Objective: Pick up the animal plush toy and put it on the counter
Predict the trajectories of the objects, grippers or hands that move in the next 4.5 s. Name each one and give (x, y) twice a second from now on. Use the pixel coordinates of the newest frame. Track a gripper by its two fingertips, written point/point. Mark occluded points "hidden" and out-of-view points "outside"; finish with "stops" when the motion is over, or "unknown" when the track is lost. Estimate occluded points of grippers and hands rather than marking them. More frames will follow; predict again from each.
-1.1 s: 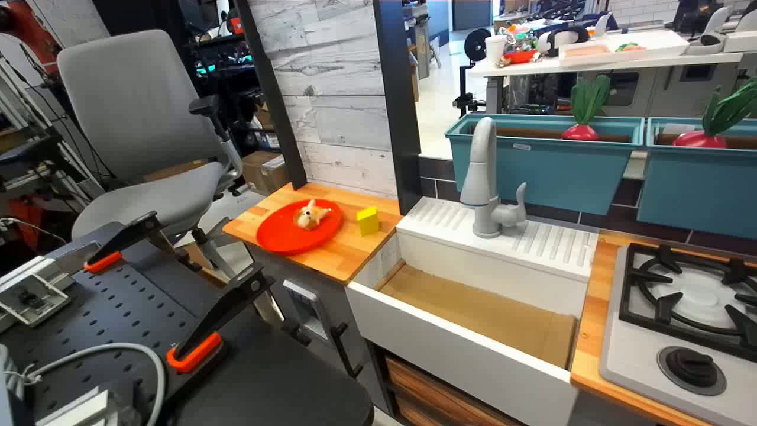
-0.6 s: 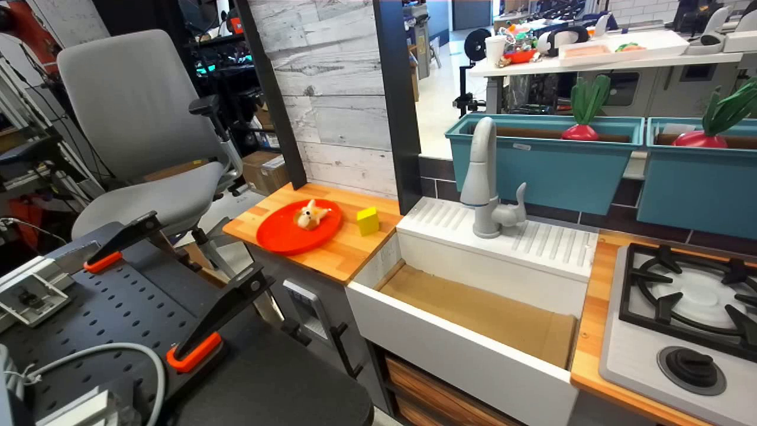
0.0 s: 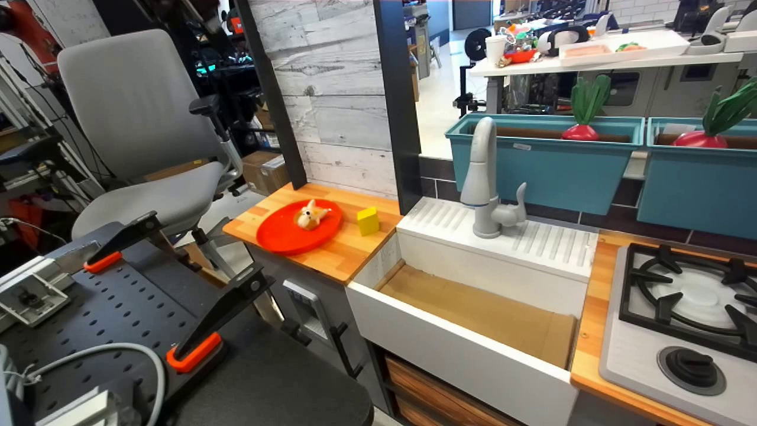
tan animal plush toy: (312, 215) (312, 215) (312, 215) (312, 215) (310, 214) (303, 203) (278, 183) (264, 185) (270, 191) (276, 196)
gripper: (226, 50)/(196, 48) (305, 148)/(275, 139) (326, 182)/(299, 171) (324, 212)/(298, 201) (319, 225)/(307, 220) (308, 212)/(304, 211) (281, 185)/(276, 184) (273, 192)/(269, 191) (278, 202)/(272, 200) (287, 198)/(266, 192)

